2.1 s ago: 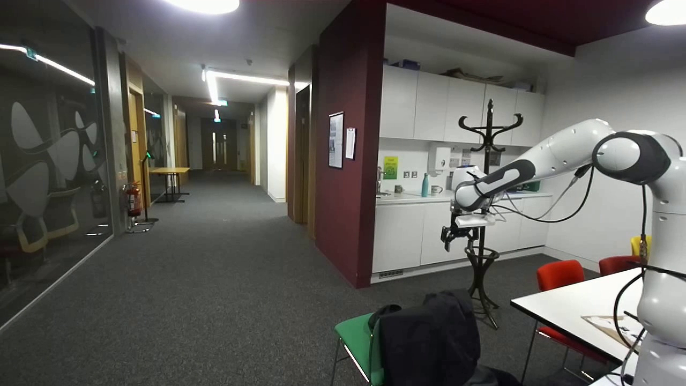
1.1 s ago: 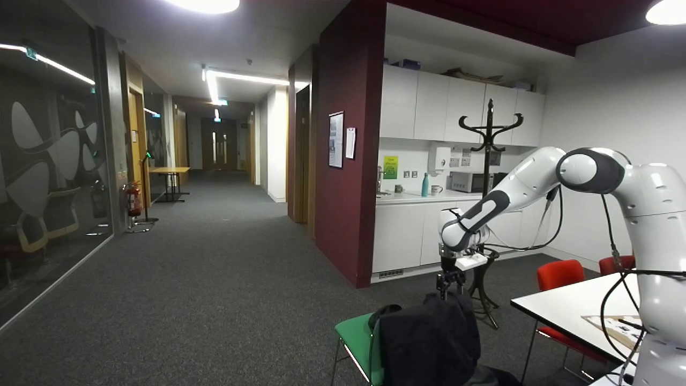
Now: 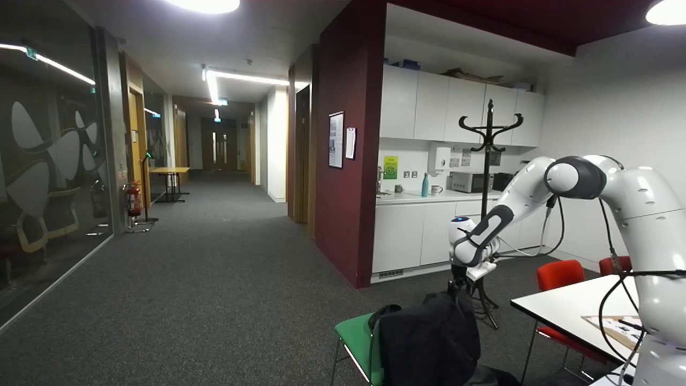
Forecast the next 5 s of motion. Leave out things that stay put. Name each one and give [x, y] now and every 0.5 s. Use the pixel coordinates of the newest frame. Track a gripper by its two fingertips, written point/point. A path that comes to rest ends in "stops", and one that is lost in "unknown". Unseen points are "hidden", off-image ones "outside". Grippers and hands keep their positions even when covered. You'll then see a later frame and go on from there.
black jacket: [430, 342] [430, 342] [430, 342] [430, 342] [430, 342] [431, 342] [431, 340] [436, 334] [447, 312] [454, 302] [459, 297]
gripper: [468, 293]/[456, 302] [459, 287]/[447, 296] [453, 290]/[440, 298] [449, 293]/[436, 300] [449, 299]/[437, 305] [442, 303]/[437, 305] [440, 302]/[439, 302] [437, 282]/[437, 282] [446, 245]/[445, 246] [472, 222]/[472, 223] [481, 223]/[481, 223]

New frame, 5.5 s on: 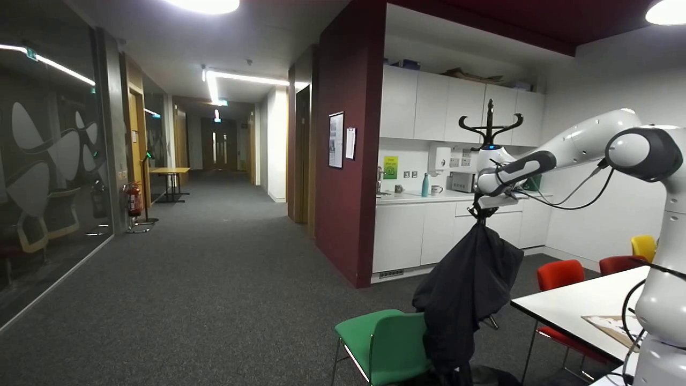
black jacket: [465, 292] [480, 284] [503, 288] [512, 291] [503, 294] [487, 302] [454, 365] stops
gripper: [481, 224]/[480, 225] [497, 219]/[496, 219] [522, 205]/[522, 205] [521, 209]/[521, 209] [508, 214]/[508, 214] [499, 213]/[496, 213] [503, 208]/[491, 204] [493, 203]/[476, 198] [476, 195]/[457, 191] [469, 200]/[449, 198] [477, 207]/[458, 207]

